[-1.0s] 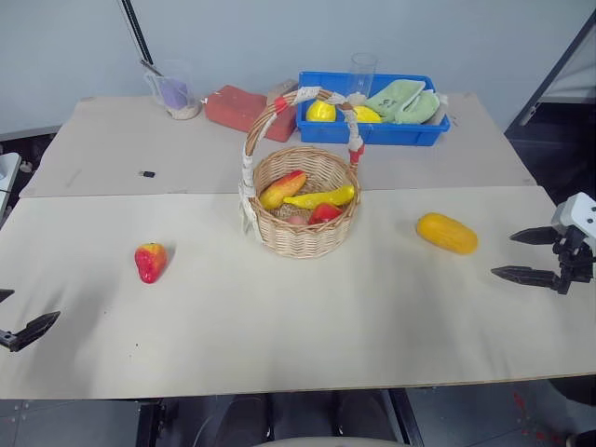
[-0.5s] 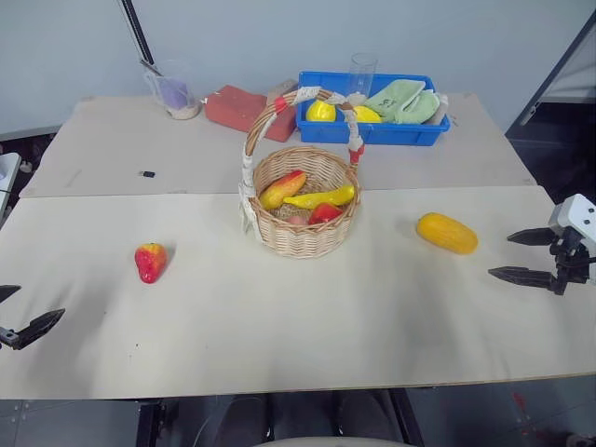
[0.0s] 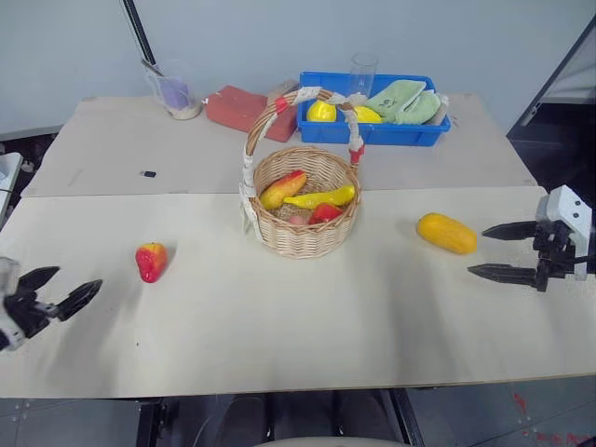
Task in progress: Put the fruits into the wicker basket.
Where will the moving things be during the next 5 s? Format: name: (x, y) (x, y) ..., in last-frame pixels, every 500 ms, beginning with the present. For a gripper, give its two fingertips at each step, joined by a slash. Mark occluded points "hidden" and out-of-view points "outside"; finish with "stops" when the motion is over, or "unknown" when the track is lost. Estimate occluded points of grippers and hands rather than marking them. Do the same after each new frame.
red and yellow pear: (151, 262) (151, 262) (150, 259) (216, 233) (282, 206) (307, 207) (304, 208) stops
yellow-orange papaya: (447, 233) (447, 233) (453, 234) (453, 234) (453, 234) (452, 233) (449, 232) (404, 210) (348, 183) (300, 190) (284, 187)
left gripper: (61, 267)/(102, 279) (123, 250)/(160, 257) (140, 250)/(172, 254) (211, 217)/(240, 232) (282, 184)/(307, 210) (312, 179)/(336, 221) (322, 211)/(330, 267) (288, 214)/(300, 268) (252, 212)/(270, 264) (232, 206)/(255, 256) (237, 198)/(263, 247)
right gripper: (481, 234)/(468, 268) (406, 204)/(407, 257) (373, 188)/(372, 244) (394, 189)/(386, 242) (415, 190)/(399, 240) (434, 199)/(415, 240) (453, 220)/(440, 248) (408, 199)/(393, 230) (354, 171)/(336, 205) (324, 157)/(305, 197) (359, 158)/(335, 194)

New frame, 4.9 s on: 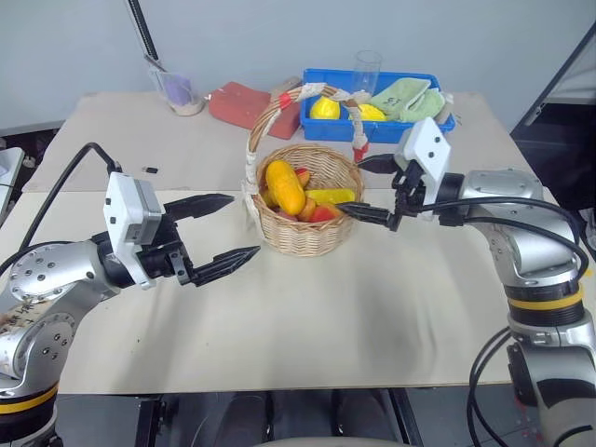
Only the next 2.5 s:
red and yellow pear: (301, 208) (297, 208) (292, 199) (337, 199) (382, 199) (406, 198)
yellow-orange papaya: (285, 187) (280, 187) (276, 180) (321, 178) (367, 175) (391, 174)
wicker basket with handle: (305, 183) (301, 183) (297, 171) (344, 172) (392, 172) (417, 172)
left gripper: (235, 198)/(261, 247) (246, 197)/(271, 246) (246, 197)/(273, 246) (241, 196)/(269, 242) (237, 196)/(265, 237) (216, 207)/(245, 243)
right gripper: (356, 165)/(335, 205) (371, 131)/(335, 150) (356, 142)/(339, 144) (410, 146)/(384, 153) (464, 151)/(429, 162) (514, 156)/(468, 173)

